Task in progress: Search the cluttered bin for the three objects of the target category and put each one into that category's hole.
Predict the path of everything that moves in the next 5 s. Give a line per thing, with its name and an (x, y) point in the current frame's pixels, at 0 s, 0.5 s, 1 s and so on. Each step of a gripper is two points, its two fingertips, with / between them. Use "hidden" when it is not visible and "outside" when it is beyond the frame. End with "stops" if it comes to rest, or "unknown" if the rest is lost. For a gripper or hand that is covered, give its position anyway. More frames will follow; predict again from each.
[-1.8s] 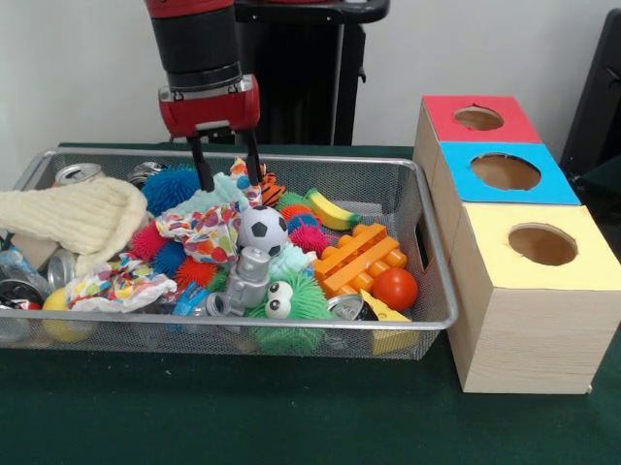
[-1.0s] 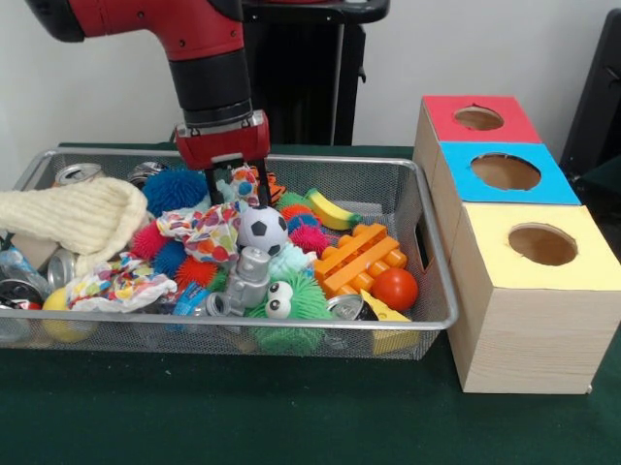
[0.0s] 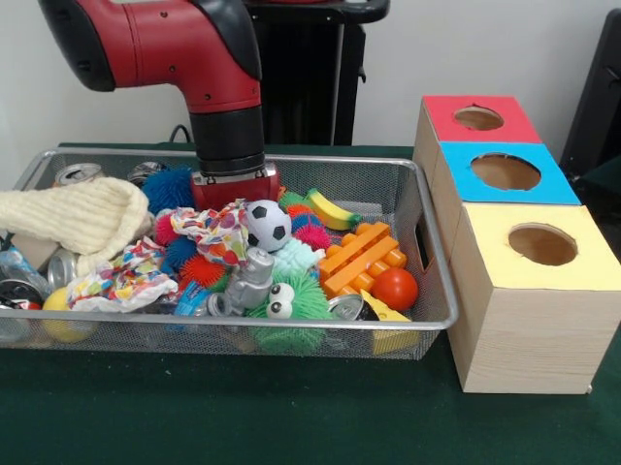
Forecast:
mint green cloth: (246, 233) (246, 232) (243, 212) (252, 171) (299, 153) (356, 146) (364, 145) (337, 151) (325, 239) stops
crumpled polka-dot paper: hidden hidden (258, 189) (242, 217) (236, 226) stops
crumpled polka-dot paper: (213, 232) (210, 234) (195, 262) stops
small soccer ball: (266, 226) (267, 229) (317, 265) (350, 273) (356, 274) stops
gripper: (247, 263)/(247, 263) (246, 257)/(246, 257) (244, 198)/(244, 198) (258, 144)/(258, 144) (305, 126)/(305, 126) (365, 121)/(365, 121) (374, 119)/(374, 119) (351, 120)/(335, 119) (351, 121)/(314, 117) (316, 128)/(279, 124) (240, 153)/(206, 147)

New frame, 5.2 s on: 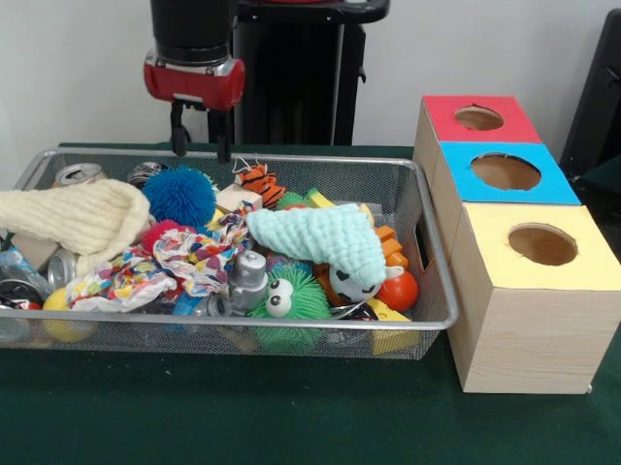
gripper: (209, 162)/(177, 157) (204, 173)/(173, 169) (229, 189)/(198, 188) (243, 205)/(213, 205) (243, 205)/(212, 205) (243, 206)/(212, 206) (232, 202)/(201, 202) (223, 194)/(191, 193) (224, 186)/(190, 184) (219, 184)/(185, 182) (215, 190)/(182, 190)

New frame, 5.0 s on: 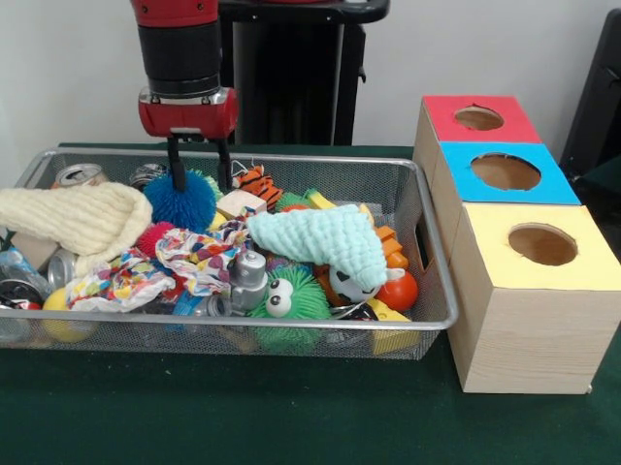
crumpled polka-dot paper: (235, 232) (235, 232) (235, 232) (236, 233) (239, 234) (238, 239) (241, 232) (263, 190) (306, 114) (325, 94) (317, 96)
gripper: (215, 190)/(182, 189) (219, 201)/(186, 201) (227, 219)/(194, 220) (247, 242)/(213, 244) (252, 259)/(219, 262) (237, 269)/(237, 269) (237, 267)/(237, 267) (256, 212)/(256, 212) (292, 132)/(292, 132) (312, 113)/(312, 113) (307, 113)/(307, 113)

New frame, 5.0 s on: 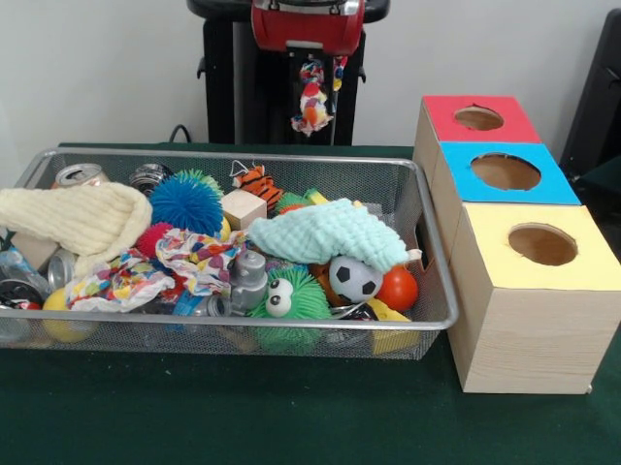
crumpled polka-dot paper: (317, 96) (272, 188) (270, 191) (270, 191) (270, 191) (270, 191) (270, 191) (271, 191) (273, 191) stops
gripper: (307, 113)/(307, 113) (321, 115)/(283, 112) (320, 115)/(282, 112) (282, 137)/(245, 133) (234, 166)/(201, 163) (229, 178)/(197, 176) (234, 189)/(203, 189) (241, 204)/(211, 206) (251, 213)/(221, 216) (262, 213)/(231, 216) (280, 214)/(247, 218)

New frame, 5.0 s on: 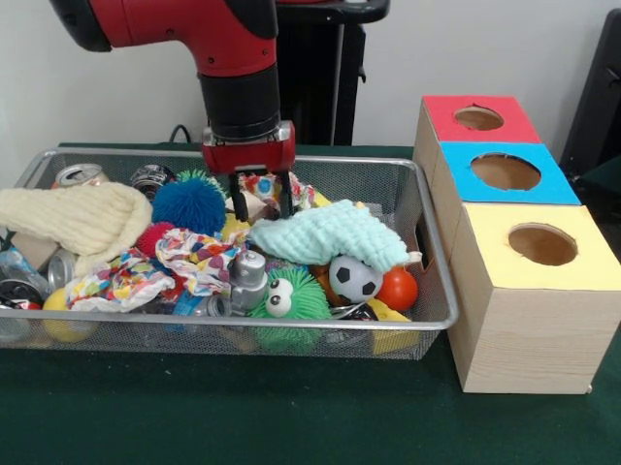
crumpled polka-dot paper: (198, 261) (198, 267) (201, 296) (200, 312) (198, 320) (195, 367) (174, 428) stops
gripper: (280, 215)/(247, 218) (255, 243)/(220, 244) (247, 276)/(207, 275) (249, 295)/(206, 294) (236, 294)/(191, 292) (187, 286)/(185, 286) (174, 284)/(174, 284) (173, 284)/(173, 284) (178, 284)/(166, 284) (194, 286)/(149, 282) (197, 287)/(152, 284)

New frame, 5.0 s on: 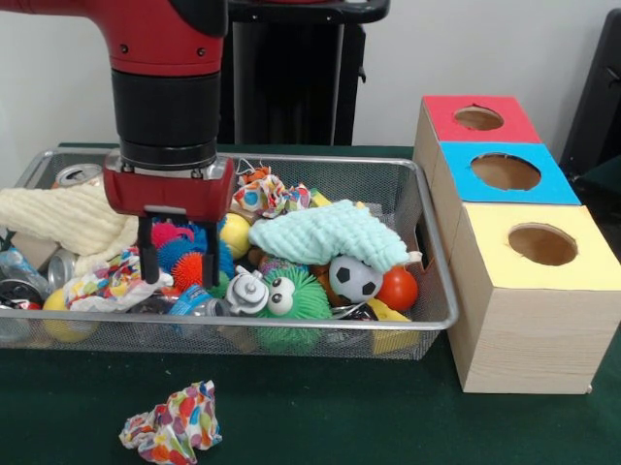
gripper: (197, 287)/(152, 284) (212, 289)/(168, 286) (219, 289)/(174, 287) (219, 290)/(174, 287) (217, 294)/(172, 291) (210, 301)/(164, 299) (215, 302)/(170, 299) (224, 302)/(179, 300) (224, 303)/(178, 301) stops

